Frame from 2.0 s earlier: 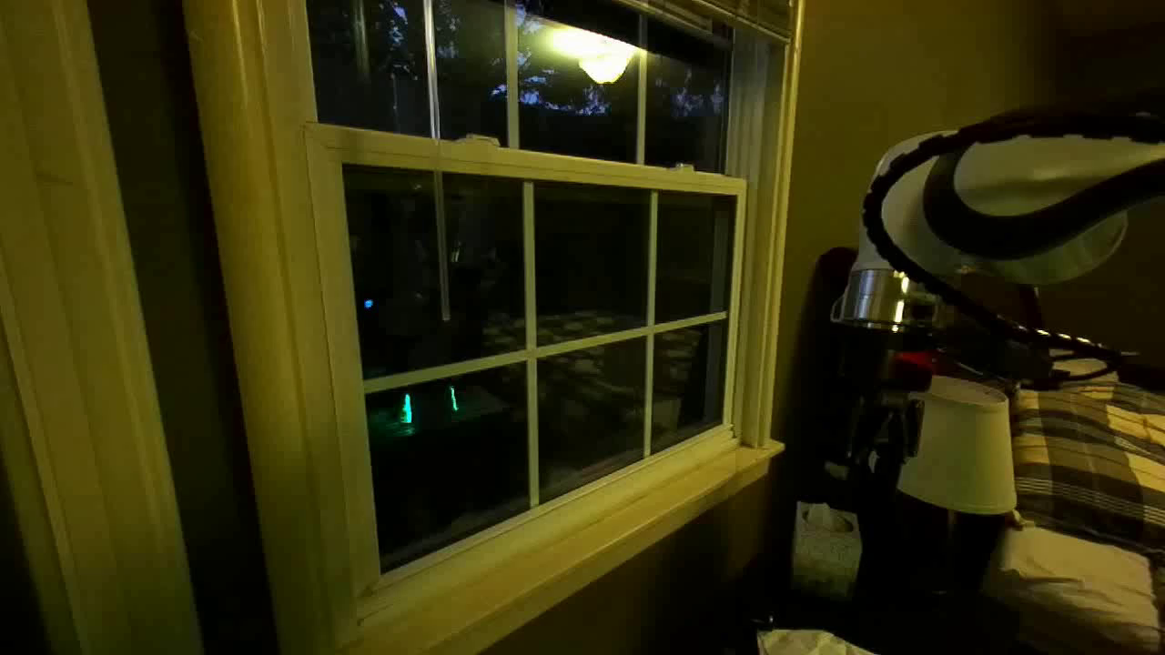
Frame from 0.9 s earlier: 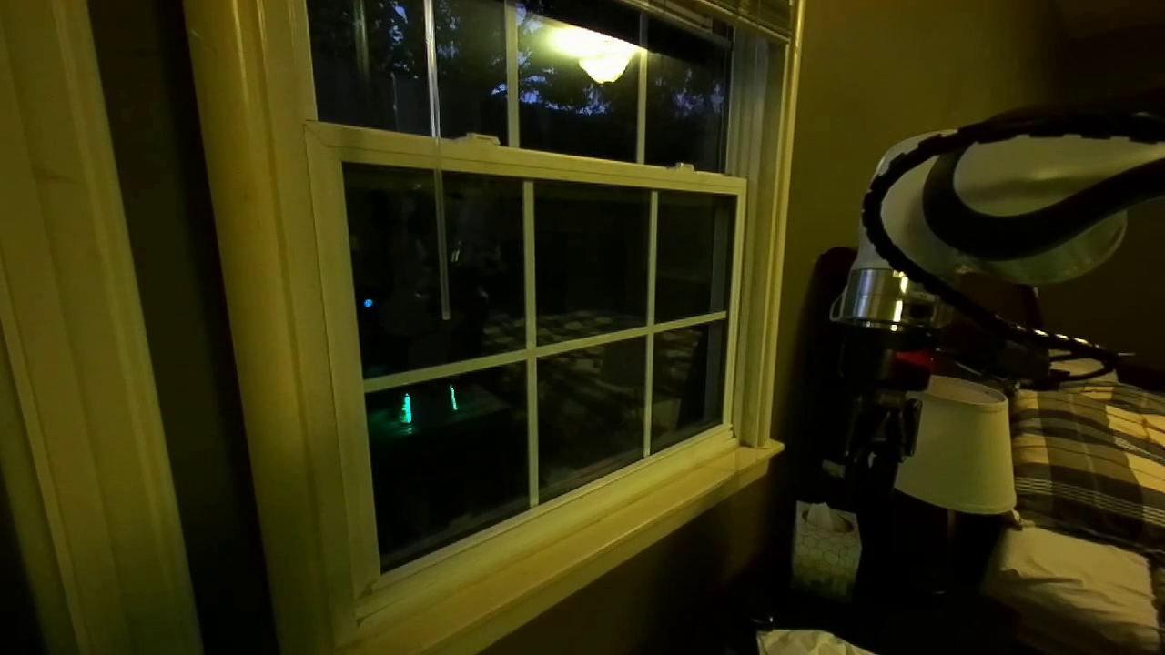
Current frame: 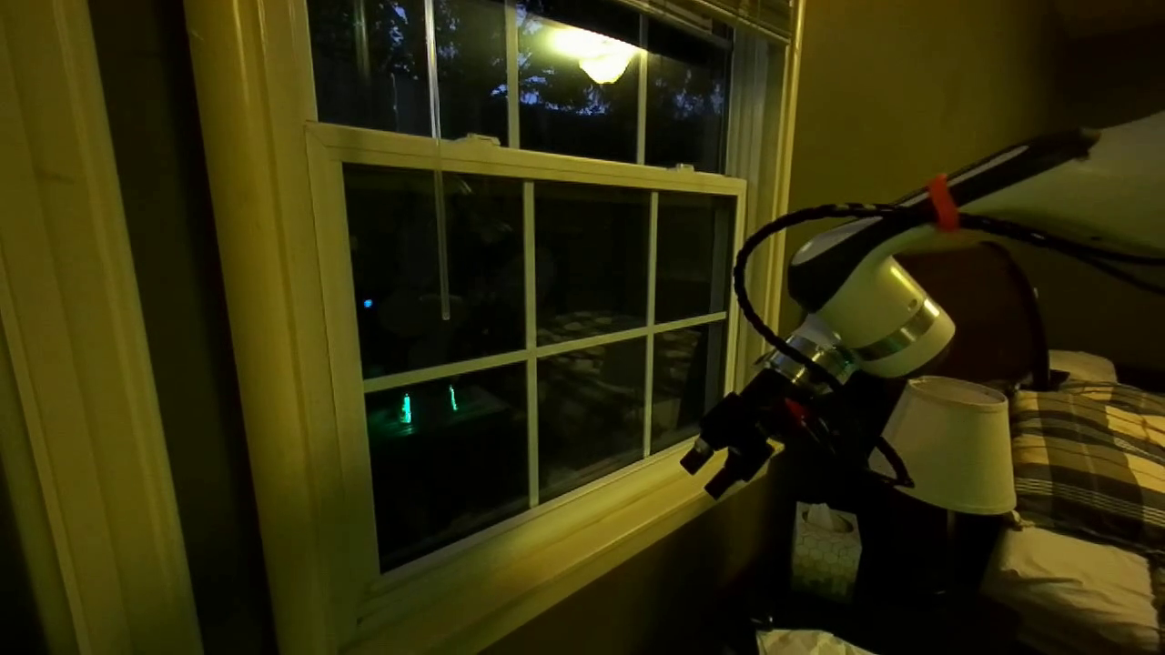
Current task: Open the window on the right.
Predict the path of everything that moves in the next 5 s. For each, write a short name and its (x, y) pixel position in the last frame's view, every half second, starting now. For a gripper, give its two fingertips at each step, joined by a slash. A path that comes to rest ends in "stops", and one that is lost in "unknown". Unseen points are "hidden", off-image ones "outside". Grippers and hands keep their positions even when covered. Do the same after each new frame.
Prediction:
gripper: (711, 495)/(689, 473) (704, 503)/(696, 465) (696, 505)/(687, 466) (676, 489)/(665, 448) (649, 497)/(636, 453) (622, 493)/(610, 451) (613, 488)/(603, 448) (612, 485)/(604, 445) (612, 483)/(605, 442) (614, 484)/(607, 445) (619, 422)/(623, 380)

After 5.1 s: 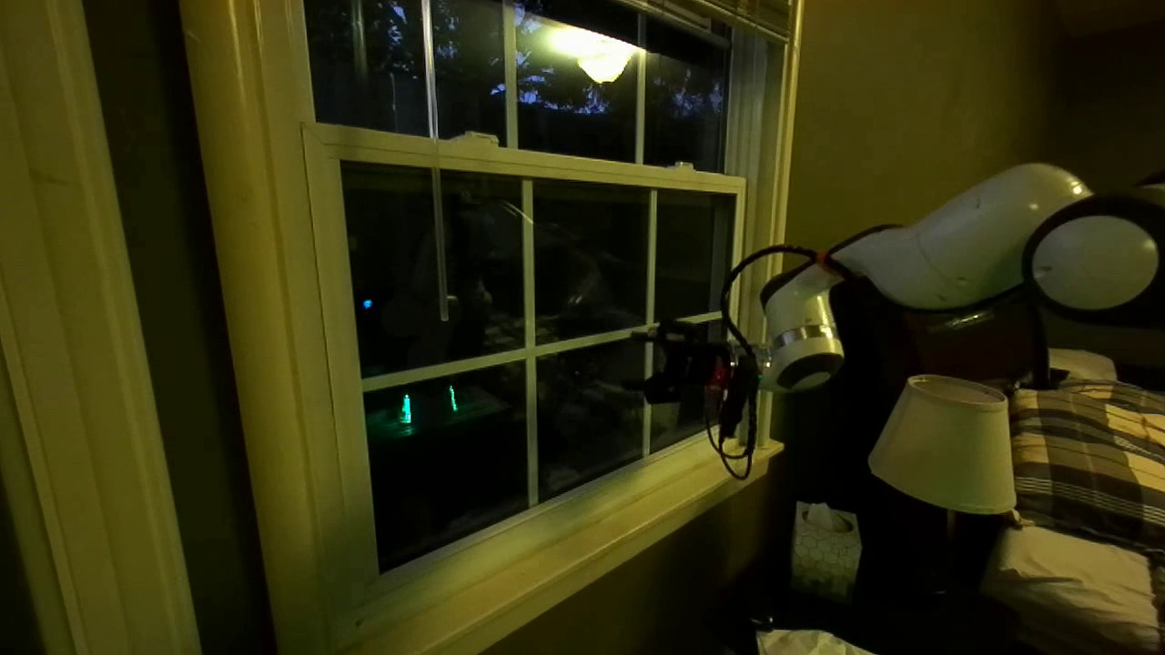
gripper: (625, 386)/(633, 342) (639, 333)/(648, 277) (636, 348)/(642, 293) (631, 396)/(632, 344) (615, 457)/(609, 409) (609, 483)/(600, 437) stops

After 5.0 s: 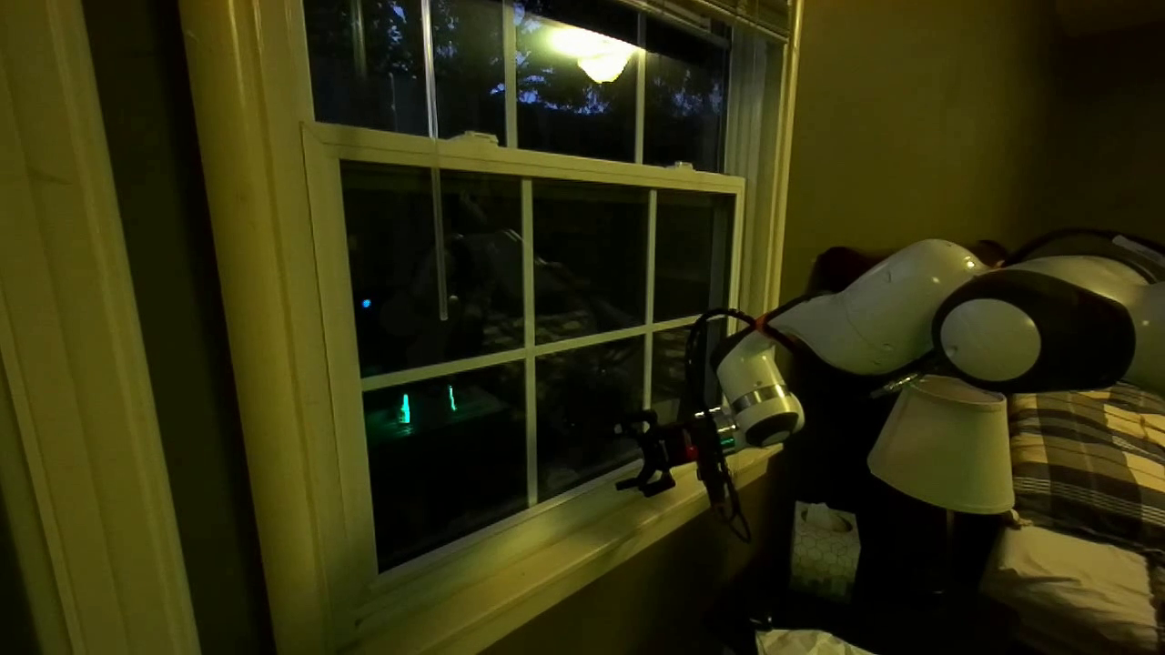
white sliding window sash: (528, 342) (528, 342) (528, 342) (527, 330) (525, 317) (523, 285) (521, 249) (521, 262) (522, 273) stops
gripper: (618, 487)/(605, 444) (617, 487)/(604, 444) (605, 484)/(597, 440) (604, 483)/(598, 440) (606, 477)/(600, 437) (607, 434)/(605, 395) (617, 392)/(618, 351) (650, 280)/(658, 226) (676, 300)/(676, 239) (690, 379)/(675, 323) (692, 390)/(673, 337)

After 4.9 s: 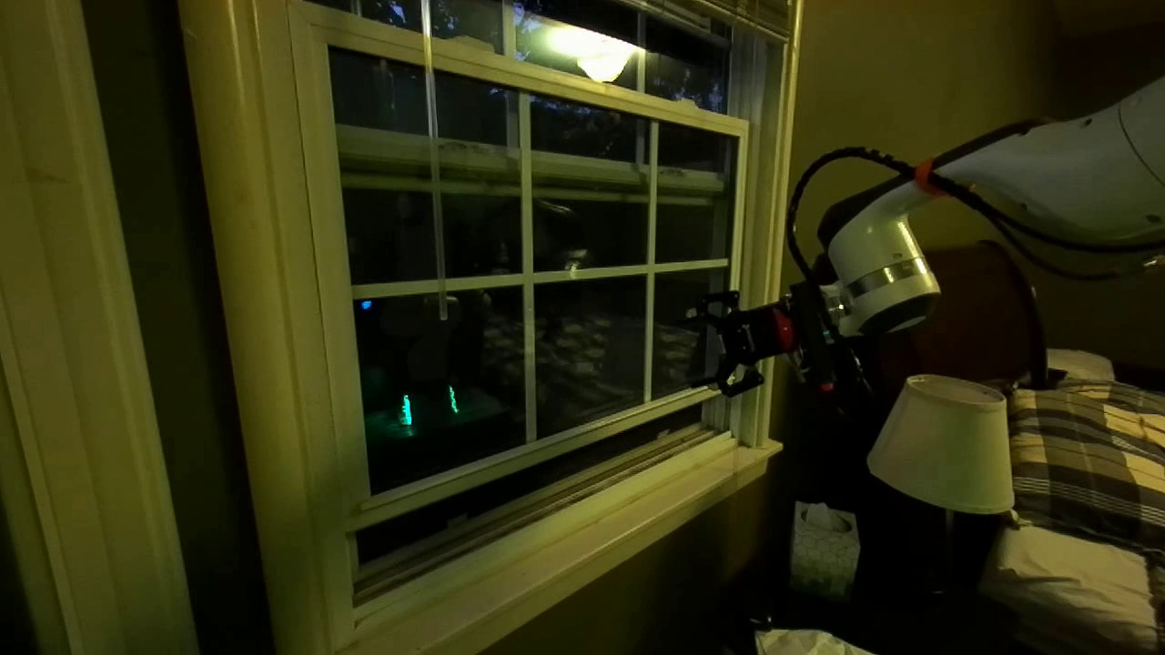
gripper: (691, 387)/(674, 332) (687, 382)/(660, 336) (702, 386)/(663, 355) (710, 405)/(666, 388) (724, 418)/(679, 413) (694, 431)/(650, 446) (653, 412)/(615, 438) (647, 428)/(608, 451) (625, 440)/(585, 455) (622, 443)/(584, 458) (618, 431)/(581, 445)

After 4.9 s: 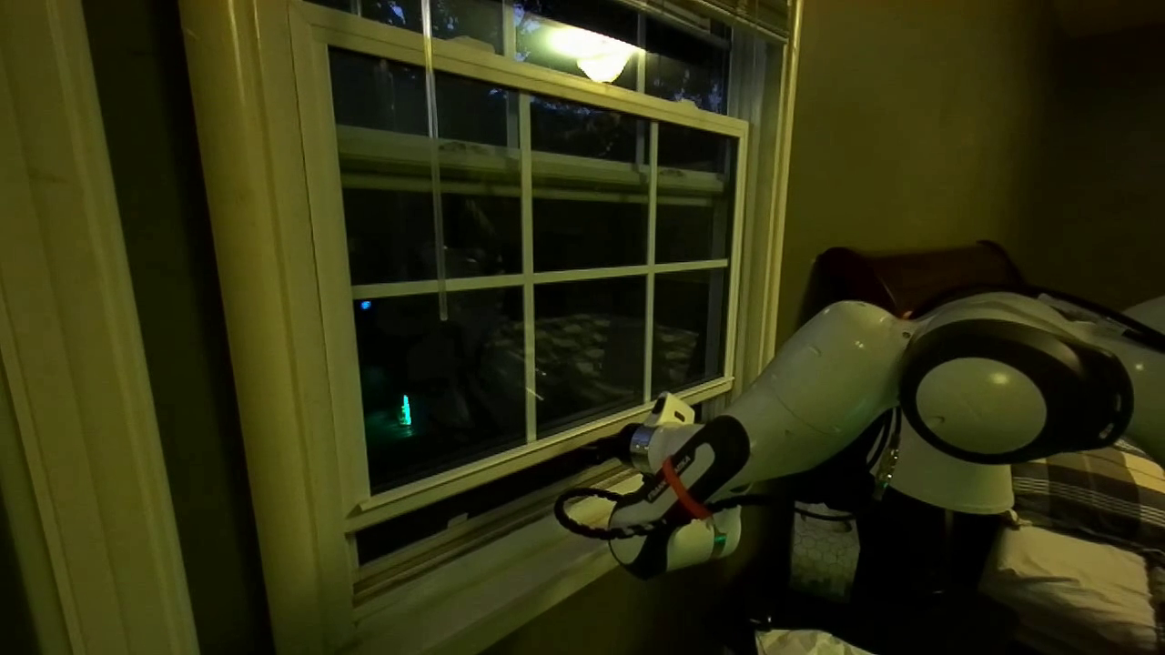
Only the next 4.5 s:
white sliding window sash: (522, 273) (522, 273) (522, 260) (521, 231) (521, 223) (521, 216) (521, 223) (522, 254) (522, 274) (522, 278)
gripper: (618, 431)/(581, 445) (618, 430)/(581, 444) (627, 422)/(588, 435) (631, 399)/(591, 410) (634, 385)/(594, 396) (635, 377)/(596, 393) (640, 382)/(600, 394) (689, 365)/(645, 369) (756, 431)/(710, 433) (789, 456)/(735, 458)

